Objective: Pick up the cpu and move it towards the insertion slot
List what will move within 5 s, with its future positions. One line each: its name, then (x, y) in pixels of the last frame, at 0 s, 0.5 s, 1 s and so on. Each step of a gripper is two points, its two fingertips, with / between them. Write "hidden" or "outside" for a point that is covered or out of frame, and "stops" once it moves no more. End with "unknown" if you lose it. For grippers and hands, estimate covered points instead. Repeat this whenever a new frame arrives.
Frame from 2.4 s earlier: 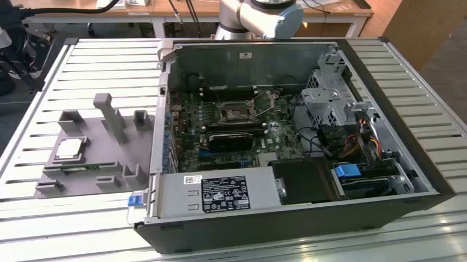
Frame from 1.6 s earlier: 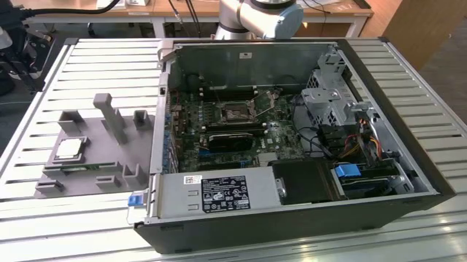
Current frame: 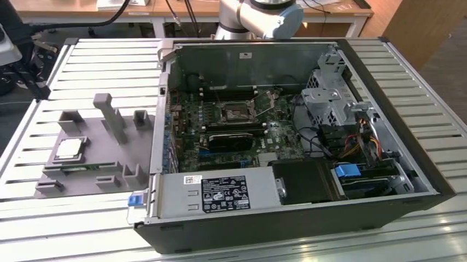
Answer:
gripper: (46, 96)/(45, 96) (47, 98)/(47, 98) (50, 102)/(50, 102) (52, 106)/(52, 106) (55, 109)/(55, 109) (57, 113)/(57, 113) (60, 116)/(60, 116) (62, 119)/(62, 119) (64, 122)/(64, 122) (66, 125)/(66, 125) (66, 128)/(66, 128)

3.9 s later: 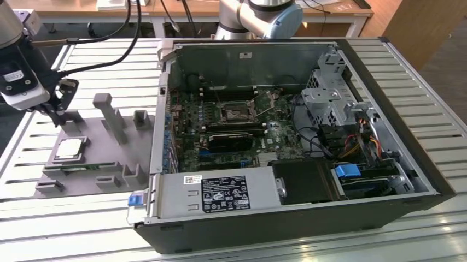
gripper: (63, 122)/(63, 122) (65, 124)/(65, 124) (67, 127)/(66, 127) (65, 130)/(65, 130) (64, 133)/(64, 133) (65, 136)/(65, 136) (66, 138)/(65, 138) (66, 140)/(66, 140) (67, 143)/(67, 143) (68, 145)/(68, 145) (70, 147)/(69, 147)

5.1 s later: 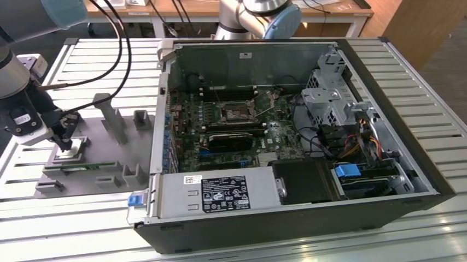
gripper: (69, 147)/(69, 147) (70, 147)/(70, 147) (70, 147)/(70, 147) (71, 147)/(68, 148) (76, 147)/(63, 148) (81, 146)/(57, 148) (83, 145)/(54, 147) (84, 145)/(55, 148) (84, 146)/(56, 149) stops

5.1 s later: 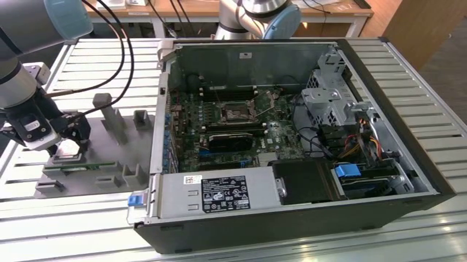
silver square CPU: (69, 148) (69, 148) (69, 148) (69, 148) (69, 148) (68, 148) (68, 148) (68, 148) (66, 146) (63, 142) (59, 139)
gripper: (86, 148)/(57, 152) (86, 148)/(58, 152) (83, 149)/(62, 152) (83, 149)/(62, 152) (84, 149)/(60, 152) (84, 148)/(60, 152) (83, 149)/(62, 152) (83, 149)/(62, 151) (81, 146)/(59, 149) (78, 143)/(56, 145) (75, 139)/(53, 142)

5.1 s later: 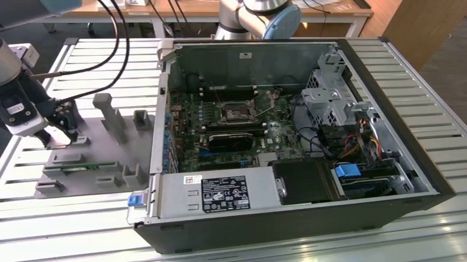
silver square CPU: (58, 138) (56, 136) (54, 134) (52, 131) (50, 129) (47, 126) (45, 122) (42, 119) (39, 116) (36, 113) (33, 109)
gripper: (75, 139)/(52, 141) (73, 137)/(50, 139) (71, 134)/(48, 137) (69, 132)/(46, 135) (67, 129)/(43, 131) (65, 126)/(40, 129) (62, 123)/(37, 125) (59, 119)/(34, 122) (57, 116)/(31, 119) (54, 112)/(28, 115) (51, 109)/(25, 112)

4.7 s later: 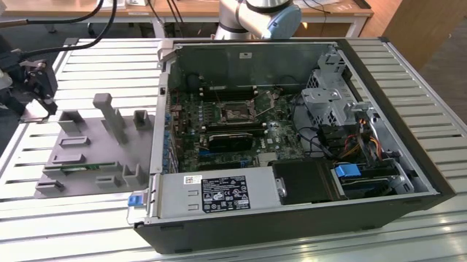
silver square CPU: (35, 111) (31, 107) (28, 103) (24, 98) (20, 93) (15, 88) (11, 82) (5, 76) (3, 71) (1, 65) (2, 65)
gripper: (53, 111)/(27, 114) (50, 107)/(23, 110) (46, 102)/(19, 105) (42, 97)/(15, 100) (39, 93)/(10, 96) (36, 88)/(7, 92) (31, 83)/(2, 86) (26, 76)/outside (21, 70)/outside (18, 65)/outside (18, 65)/outside

